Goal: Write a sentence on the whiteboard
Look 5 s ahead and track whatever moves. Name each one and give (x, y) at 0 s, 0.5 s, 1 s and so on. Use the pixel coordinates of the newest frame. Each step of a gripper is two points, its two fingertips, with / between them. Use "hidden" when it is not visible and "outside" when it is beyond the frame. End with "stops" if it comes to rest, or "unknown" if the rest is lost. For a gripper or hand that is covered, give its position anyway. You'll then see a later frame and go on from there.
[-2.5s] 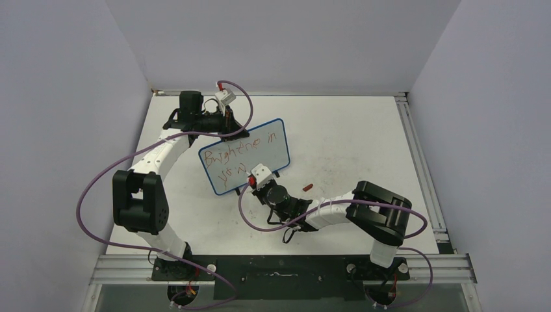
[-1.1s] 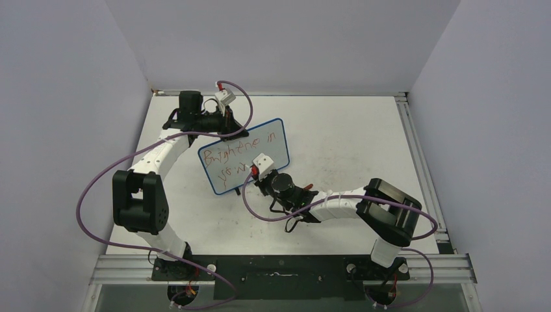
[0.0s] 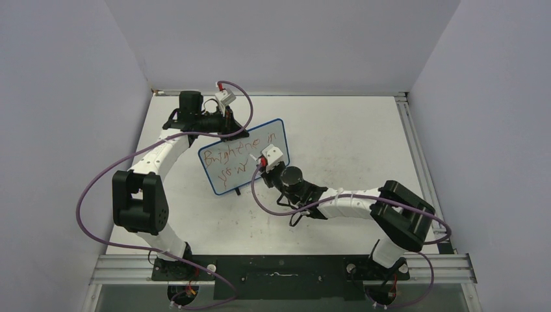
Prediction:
white marker: (261, 165) (263, 169) (268, 172) (271, 172) (272, 171) (272, 170) (270, 170) (269, 173) (270, 173) (273, 174) (275, 172)
robot's right gripper: (258, 165)/(261, 163) (262, 167)/(264, 164) (264, 173)/(267, 170) (269, 172)/(272, 170) (270, 171)/(272, 168) (269, 170)/(272, 168) (267, 171)/(270, 168) (266, 174)/(268, 171) (268, 173)/(270, 171) (272, 174)/(275, 172) (272, 172)/(275, 169)

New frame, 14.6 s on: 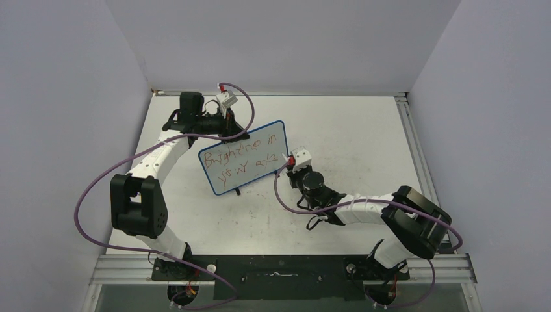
white marker: (290, 165) (288, 163) (285, 166) (287, 167) (288, 168) (290, 169) (290, 170) (290, 170) (299, 166) (314, 159) (318, 161)
robot's left gripper: (249, 136)/(250, 137) (248, 135)/(249, 136) (248, 135)/(249, 136) (248, 135)/(249, 136) (248, 135)/(249, 136) (249, 136)/(249, 137) (249, 136)/(249, 137) (249, 136)/(249, 137) (248, 136)/(249, 138) (242, 135)/(251, 144) (234, 135)/(246, 145)
robot's right gripper: (288, 164)/(291, 163) (286, 162)/(289, 161) (282, 166)/(285, 165) (287, 168)/(290, 166) (282, 175)/(285, 173) (288, 170)/(292, 169) (290, 170)/(293, 168) (289, 169)/(293, 168) (300, 165)/(303, 164) (312, 159)/(316, 158) (317, 162)/(321, 161)

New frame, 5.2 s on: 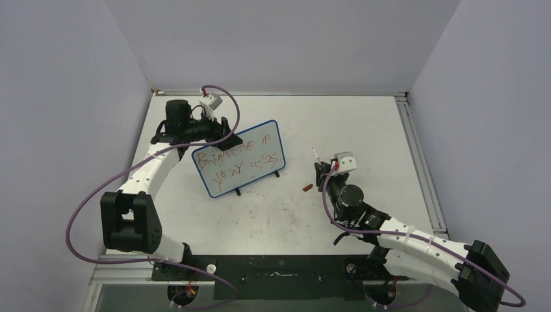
white marker: (319, 162) (323, 163) (331, 164) (351, 164) (355, 165) (355, 164) (349, 167) (337, 171) (324, 186) (311, 207) (303, 218)
red marker cap: (307, 187) (307, 187) (307, 187) (307, 187) hidden hidden hidden (289, 184) (285, 195) (278, 213) (275, 222)
robot's left gripper: (230, 132)/(242, 140) (222, 122)/(237, 130) (237, 104)/(259, 119) (295, 173)/(309, 188) (304, 184)/(311, 194) (303, 183)/(308, 188) (307, 184)/(309, 185) (294, 185)/(296, 186) (272, 205)/(273, 207) (269, 220)/(269, 223) (271, 221)/(271, 223)
robot's right gripper: (317, 163)/(321, 162) (317, 164)/(321, 163) (329, 165)/(333, 165) (350, 165)/(354, 165) (354, 165)/(358, 165) (352, 165)/(355, 166) (352, 166)/(356, 167) (337, 171)/(341, 170) (316, 191)/(318, 189) (306, 215)/(306, 213) (305, 218)/(305, 217)

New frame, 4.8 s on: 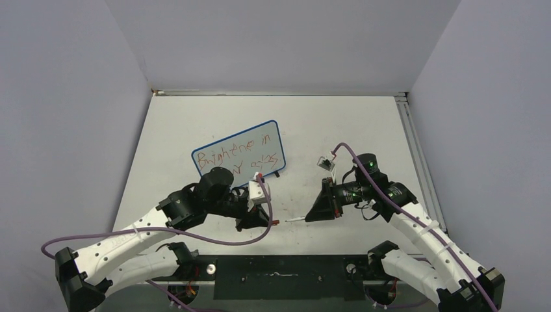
white marker: (304, 219) (302, 218) (300, 218) (298, 219) (296, 221) (293, 224) (292, 225) (287, 223) (299, 202) (313, 181) (318, 174)
red marker cap: (274, 222) (275, 223) (275, 223) (275, 224) (275, 224) (276, 226) (276, 229) hidden (189, 227) (186, 218) (186, 218)
robot's left gripper: (270, 220)/(270, 223) (271, 221)/(271, 224) (271, 221)/(271, 223) (272, 221)/(272, 223) (272, 222)/(272, 224) (273, 223)/(273, 225) (273, 227)/(273, 229) (277, 191)/(280, 209) (247, 173)/(262, 182) (193, 185)/(213, 178) (176, 208)/(188, 194)
robot's right gripper: (306, 219)/(306, 218) (305, 219)/(305, 218) (304, 219)/(304, 218) (301, 221)/(301, 219) (299, 222)/(299, 220) (294, 224)/(294, 222) (290, 228)/(290, 227) (288, 225)/(288, 223) (293, 208)/(295, 206) (313, 182)/(315, 181) (318, 175)/(321, 174)

